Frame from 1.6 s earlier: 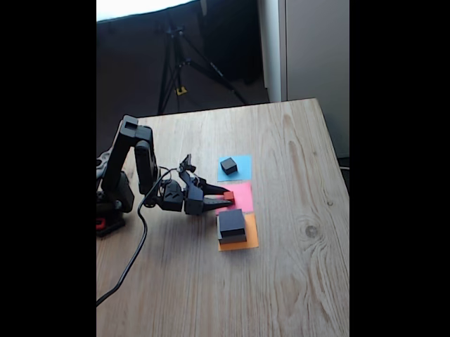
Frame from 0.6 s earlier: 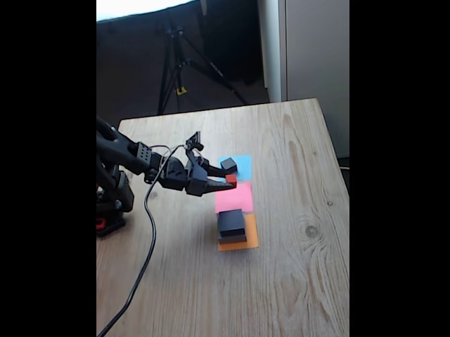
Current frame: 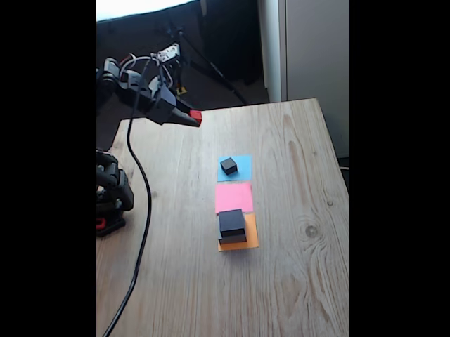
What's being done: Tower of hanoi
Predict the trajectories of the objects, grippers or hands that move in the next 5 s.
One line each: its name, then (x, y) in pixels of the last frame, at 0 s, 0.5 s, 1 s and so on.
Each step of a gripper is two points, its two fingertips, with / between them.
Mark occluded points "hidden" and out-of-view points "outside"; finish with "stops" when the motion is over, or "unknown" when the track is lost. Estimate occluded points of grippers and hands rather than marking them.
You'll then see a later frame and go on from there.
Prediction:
small red cube: (195, 117) (200, 130) (206, 142) (211, 152) (219, 154) (226, 156) (228, 158) stops
black robot gripper: (200, 125)/(198, 114) (205, 136)/(203, 126) (211, 147)/(208, 139) (217, 156)/(214, 148) (224, 158)/(221, 150) (231, 160)/(228, 152) (233, 162)/(230, 154) (232, 163)/(228, 155) (231, 164)/(225, 153) (232, 156)/(223, 143) (223, 145)/(218, 137)

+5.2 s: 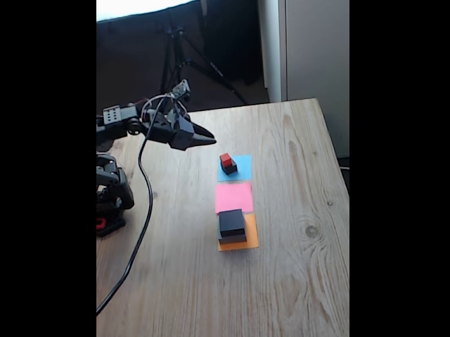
black robot gripper: (217, 142)/(214, 138) (205, 157)/(207, 146) (194, 172)/(200, 155) (183, 187)/(193, 164) (201, 211)/(211, 171) (211, 226)/(220, 183) (215, 234)/(223, 192) (221, 236)/(227, 195) (223, 238)/(228, 197) (225, 237)/(230, 198) (227, 235)/(231, 199)

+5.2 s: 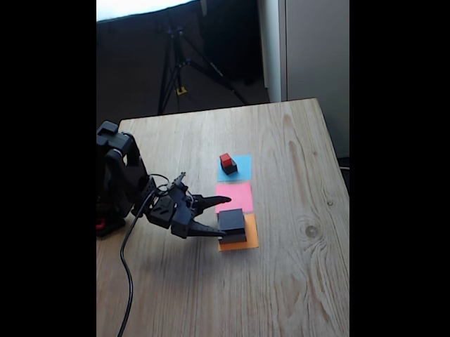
medium black square block: (231, 222) (231, 222) (232, 222) (233, 223) (233, 222) (234, 217) (239, 208) (236, 178) (202, 130) (184, 125) (196, 162)
black robot gripper: (227, 234)/(231, 199) (227, 234)/(234, 206) (227, 233)/(234, 209) (228, 233)/(234, 211) (228, 232)/(234, 210) (228, 228)/(234, 206) (234, 219)/(239, 197) (229, 190)/(235, 167) (195, 141)/(201, 118) (178, 135)/(182, 114) (194, 172)/(196, 154)

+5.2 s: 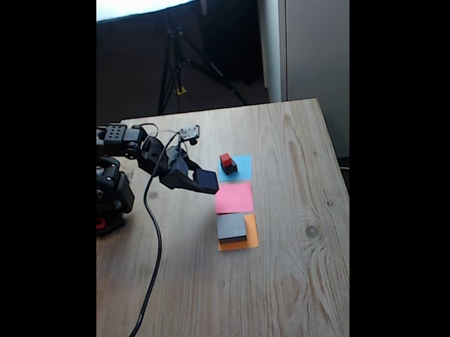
medium black square block: (206, 182) (214, 187) (223, 192) (230, 196) stops
black robot gripper: (205, 191)/(206, 174) (212, 196)/(213, 178) (220, 201)/(220, 183) (228, 205)/(226, 186) (231, 206)/(228, 185) (232, 199)/(229, 174) (228, 191)/(226, 175) (219, 170)/(218, 163) (194, 131)/(193, 127) (163, 105)/(162, 101) (170, 126)/(167, 113)

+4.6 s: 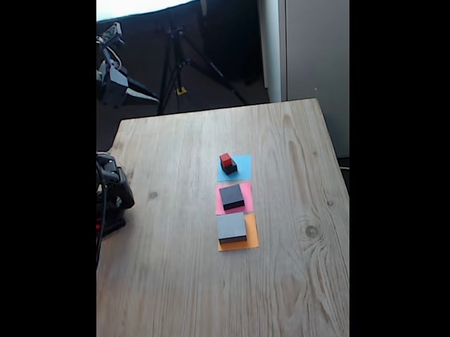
black robot gripper: (160, 103)/(158, 98) (173, 131)/(169, 117) (206, 152)/(200, 136) (214, 157)/(206, 140) (221, 162)/(212, 145) (229, 163)/(220, 146) (231, 159)/(220, 145) (233, 160)/(222, 146) (233, 161)/(224, 148) (233, 161)/(228, 152) (232, 162)/(228, 153)

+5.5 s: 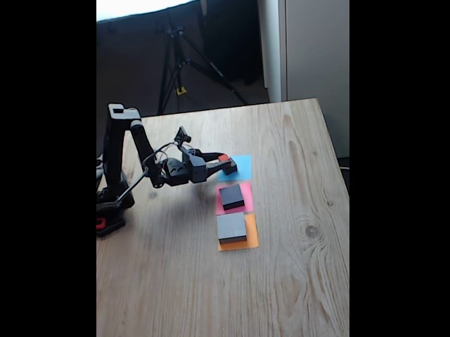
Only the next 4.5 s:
small red cube: (224, 159) (227, 148) (221, 132) (196, 116) (176, 121) (193, 167) (216, 208) (222, 213) (227, 218) (231, 219)
black robot gripper: (231, 162)/(226, 154) (234, 152)/(230, 143) (226, 137)/(224, 127) (201, 122)/(201, 110) (180, 129)/(184, 116) (196, 175)/(201, 164) (219, 215)/(223, 204) (225, 220)/(229, 209) (231, 225)/(234, 213) (234, 225)/(237, 213)

